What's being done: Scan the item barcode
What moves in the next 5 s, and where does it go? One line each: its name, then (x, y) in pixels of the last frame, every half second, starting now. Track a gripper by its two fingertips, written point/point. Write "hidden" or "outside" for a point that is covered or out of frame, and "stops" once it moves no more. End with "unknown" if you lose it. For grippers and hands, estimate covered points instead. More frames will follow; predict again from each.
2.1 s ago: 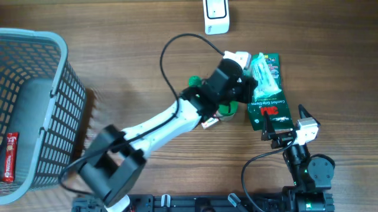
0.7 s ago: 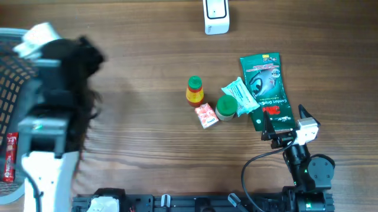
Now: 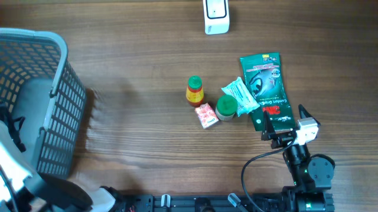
red stick sachet: hidden (10, 157) hidden hidden (19, 132) (29, 124) stops
robot's left gripper: (12, 151)/outside (3, 148)/(18, 119) outside/(22, 135) (3, 163)/(22, 137) (15, 143)/(22, 134) (37, 121)/(55, 101) (29, 126)/(49, 106) (28, 132)/(49, 111) (23, 140)/(35, 114) (28, 140)/(44, 115) (36, 131)/(37, 131)

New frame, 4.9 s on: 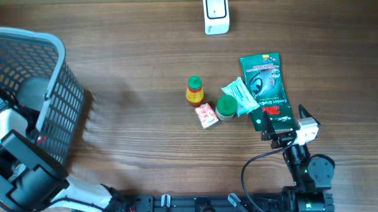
red stick sachet: (32, 124) (21, 115) (40, 73) (106, 55) (187, 68) (268, 81) (266, 88) (265, 96) (263, 101) stops
robot's left gripper: (35, 134)/(39, 127) (33, 128)/(33, 128) (19, 59)/(19, 59) (147, 48)/(147, 48) (250, 60)/(250, 60) (266, 89)/(267, 89) (257, 91)/(261, 92) (193, 63)/(202, 65) (111, 104)/(149, 108) (107, 110)/(146, 115) (107, 110)/(146, 115)

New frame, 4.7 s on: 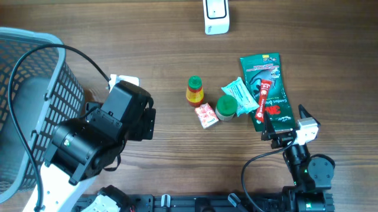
red stick sachet: (263, 101) (263, 101) (263, 101) (263, 101) (263, 101) (263, 101) (263, 101) (266, 100) (271, 97) stops
small jar with green lid: (226, 108) (226, 108) (226, 108) (226, 108) (226, 108) (226, 108) (226, 108) (230, 108) (237, 108) stops
green 3M gloves package: (268, 92) (268, 92) (268, 92) (268, 92) (268, 92) (268, 92) (268, 92) (270, 91) (275, 88) stops
robot's right gripper: (265, 112)/(298, 106) (265, 112)/(298, 106) (253, 119)/(267, 114) (244, 133)/(257, 128) (248, 106)/(272, 105) (219, 97)/(243, 84) (212, 112)/(230, 96) (220, 107)/(235, 99) (231, 103)/(258, 114) (226, 92)/(254, 86) (225, 110)/(247, 104)

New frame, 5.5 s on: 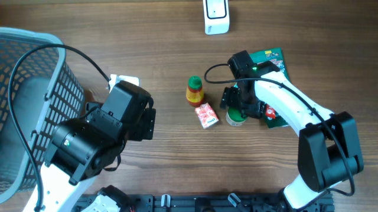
small jar with green lid: (236, 114) (237, 113) (236, 114) (236, 110) (235, 106) (236, 106) (234, 107) (231, 124) (229, 135) hidden hidden
robot's right gripper: (226, 108)/(251, 115) (226, 94)/(254, 105) (224, 108)/(250, 117) (228, 112)/(245, 118) (226, 103)/(245, 110) (223, 100)/(246, 109) (227, 106)/(244, 113) (231, 120)/(250, 127) (205, 147)/(225, 152) (222, 134)/(243, 137) (228, 70)/(251, 73)

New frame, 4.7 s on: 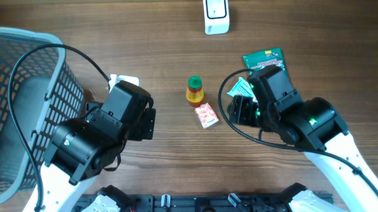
small jar with green lid: hidden hidden (220, 13) hidden hidden hidden (371, 92) stops
robot's right gripper: (231, 107)/(252, 110) (216, 48)/(237, 49) (211, 14)/(228, 12) outside outside outside (370, 76)/outside (377, 17)/outside (229, 85)/(256, 79) (236, 98)/(258, 89) (250, 97)/(253, 95)

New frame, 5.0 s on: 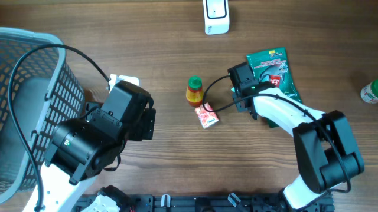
light teal wipes packet: (249, 95) (232, 102) (216, 106) (217, 99) (223, 90) (236, 73) (230, 25) (227, 12) (274, 35) (321, 58) (358, 77)
robot's right gripper: (250, 97)/(253, 95) (220, 111)/(222, 111) (213, 107)/(213, 109) (212, 105)/(213, 109) (223, 92)/(223, 96) (238, 72)/(240, 72) (223, 28)/(225, 28) outside (246, 4)/(248, 5) (372, 50)/(374, 53) (360, 47)/(377, 71)

